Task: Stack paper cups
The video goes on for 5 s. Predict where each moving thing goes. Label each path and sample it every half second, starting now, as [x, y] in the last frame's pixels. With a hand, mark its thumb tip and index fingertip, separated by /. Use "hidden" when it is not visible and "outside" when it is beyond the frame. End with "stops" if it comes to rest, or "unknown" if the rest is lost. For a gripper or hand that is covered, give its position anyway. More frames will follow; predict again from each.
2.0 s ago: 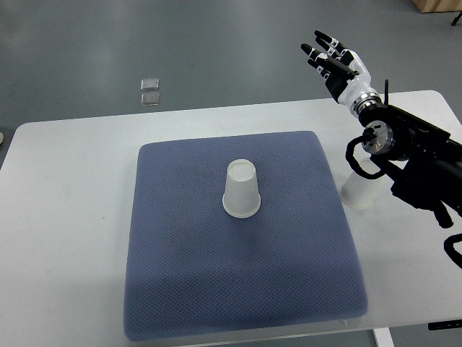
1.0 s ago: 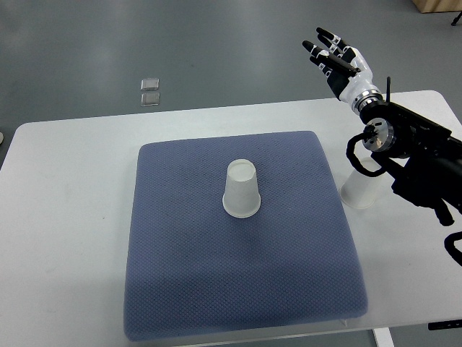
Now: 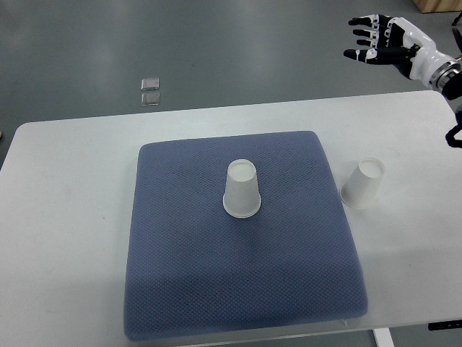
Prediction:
white paper cup: [362, 184] [362, 184] [362, 184] [362, 184] [363, 185] [363, 185] [360, 177] [357, 156] [319, 154] [280, 151] [249, 149]
white and black robot hand: [344, 54]/[349, 22] [390, 127]/[370, 97] [378, 174]/[349, 153] [379, 183]/[352, 163] [377, 192]/[352, 172] [368, 194]/[348, 178] [361, 184]/[345, 171] [358, 163]/[342, 150] [320, 160]/[302, 149] [283, 157]/[262, 147] [253, 155]/[230, 146]

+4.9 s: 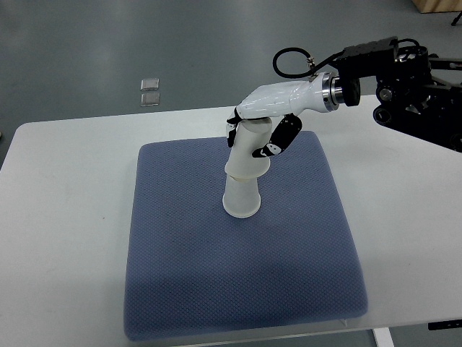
white paper cup: [249, 149] [249, 151] [248, 151] [246, 154] [248, 158] [248, 160] [248, 161] [250, 163] [242, 184] stops
white and black robot hand: [253, 155]/[230, 146] [253, 156]/[231, 148] [253, 156]/[232, 148] [250, 159]/[228, 151] [253, 164]/[231, 155] [261, 163]/[232, 151] [269, 154]/[238, 140] [269, 167]/[240, 154] [250, 192]/[222, 181] [253, 157]/[220, 138] [240, 114]/[221, 80]

